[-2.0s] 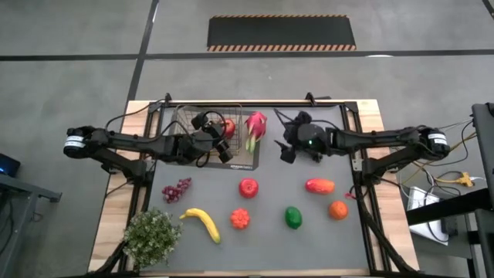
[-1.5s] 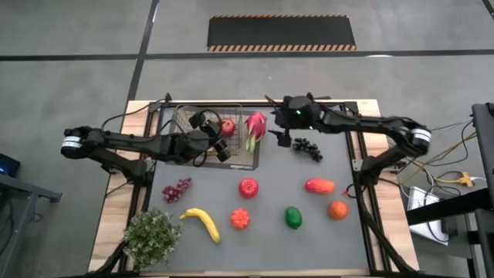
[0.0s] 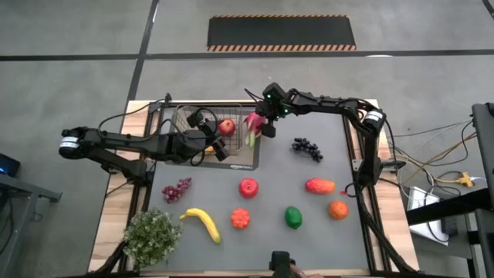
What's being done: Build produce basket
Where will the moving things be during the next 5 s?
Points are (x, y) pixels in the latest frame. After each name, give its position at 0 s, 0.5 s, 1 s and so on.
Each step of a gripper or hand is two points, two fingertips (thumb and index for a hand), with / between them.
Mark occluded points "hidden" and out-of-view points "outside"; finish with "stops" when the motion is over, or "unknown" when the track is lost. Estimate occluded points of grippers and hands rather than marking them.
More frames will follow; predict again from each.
human hand: (296, 276)/(290, 265) (296, 276)/(291, 268) outside outside outside (289, 276)/(280, 263) (287, 275)/(277, 261) (288, 275)/(278, 263) outside (302, 276)/(297, 265) (299, 276)/(293, 260)
robot's right gripper: (257, 128)/(258, 116) (257, 127)/(259, 118) (263, 130)/(264, 123) (265, 127)/(264, 117) (266, 129)/(260, 114) (261, 133)/(254, 118) (259, 133)/(253, 120) (259, 132)/(254, 121) (266, 135)/(264, 124) (264, 127)/(263, 118) (263, 130)/(260, 113)

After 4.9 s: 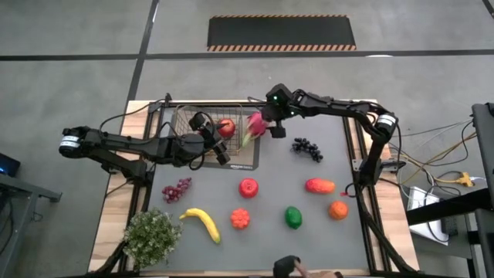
pink dragon fruit: (256, 126) (255, 127) (254, 124) (257, 131) (259, 139) (261, 144) (262, 147) stops
human hand: (300, 276)/(295, 260) (293, 276)/(284, 261) (293, 275)/(283, 258) outside outside outside outside outside outside outside outside
robot's left gripper: (227, 124)/(233, 133) (227, 124)/(233, 133) (227, 124)/(233, 133) (227, 124)/(233, 133) (228, 125)/(234, 134) (236, 132)/(240, 142) (248, 143)/(250, 154) (254, 142)/(258, 158) (258, 140)/(262, 151) (260, 145)/(260, 145) (260, 145)/(260, 145)
robot's right gripper: (264, 128)/(262, 111) (262, 132)/(257, 117) (259, 132)/(257, 119) (262, 128)/(261, 116) (266, 141)/(264, 131) (267, 149)/(266, 138) (268, 153)/(267, 140) stops

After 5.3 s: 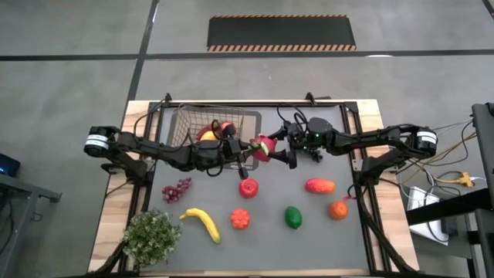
pink dragon fruit: (263, 148) (263, 148) (226, 128) (197, 114) (198, 123) (198, 132) (198, 134) (198, 135) (202, 129) stops
robot's left gripper: (260, 145)/(260, 145) (260, 146)/(260, 146) (251, 135)/(251, 135) (197, 111)/(197, 111) (197, 124)/(197, 124) (197, 124)/(198, 125) (195, 124)/(199, 125) (192, 116)/(196, 118) (202, 122)/(206, 125) (209, 124)/(213, 127) (212, 125)/(215, 128)
robot's right gripper: (267, 153)/(265, 139) (266, 153)/(265, 139) (271, 147)/(270, 132) (278, 143)/(278, 128) (271, 148)/(272, 134) (270, 148)/(271, 134) (270, 148)/(271, 134) (269, 150)/(270, 137) (269, 163)/(269, 148) (263, 181)/(260, 164) (256, 190)/(253, 172)

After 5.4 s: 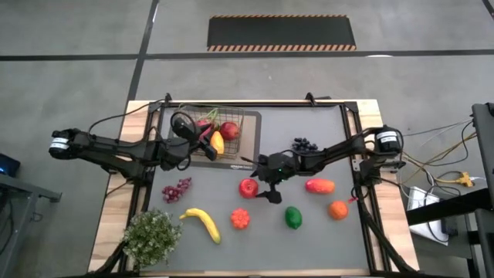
red apple: (249, 188) (247, 185) (252, 181) (241, 145) (230, 133) (229, 133) (229, 137) (229, 139) (227, 143) (226, 146) (225, 146)
robot's right gripper: (253, 195)/(250, 177) (249, 191)/(247, 176) (253, 185)/(252, 171) (241, 145)/(244, 130) (228, 136)/(234, 125) (227, 136)/(233, 126) (226, 141)/(233, 131) (226, 142)/(233, 129) (227, 136)/(232, 125) (228, 136)/(228, 136) (229, 136)/(229, 136)

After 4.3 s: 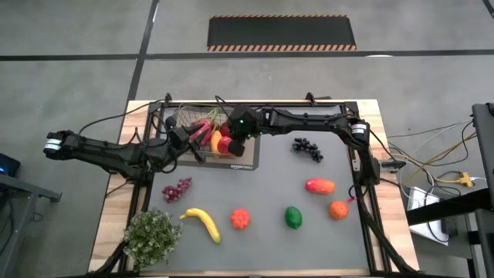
robot's left gripper: (205, 125)/(208, 129) (205, 125)/(208, 128) (205, 125)/(208, 129) (205, 125)/(208, 129) (218, 146)/(219, 151) (228, 167)/(229, 172) (215, 192)/(215, 197) (200, 209)/(200, 214) (208, 206)/(204, 221) (215, 207)/(210, 221) (211, 211)/(206, 225)
robot's right gripper: (229, 135)/(229, 133) (228, 138)/(228, 138) (227, 134)/(227, 134) (242, 142)/(242, 142) (257, 154)/(257, 154) (262, 154)/(262, 154) stops

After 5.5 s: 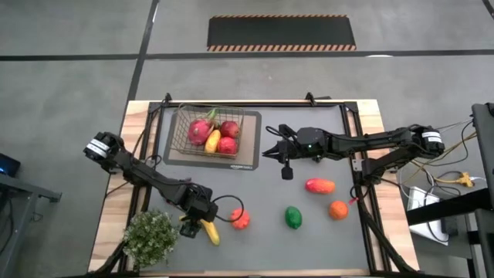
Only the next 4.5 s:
yellow banana: (204, 223) (205, 222) (215, 221) (226, 177) (219, 156) (213, 135) (210, 128) (210, 130) stops
robot's left gripper: (206, 213)/(200, 228) (206, 212)/(203, 222) (211, 214)/(210, 218) (219, 169)/(219, 175) (211, 138)/(212, 143) (202, 124)/(203, 129) (197, 125)/(199, 130) stops

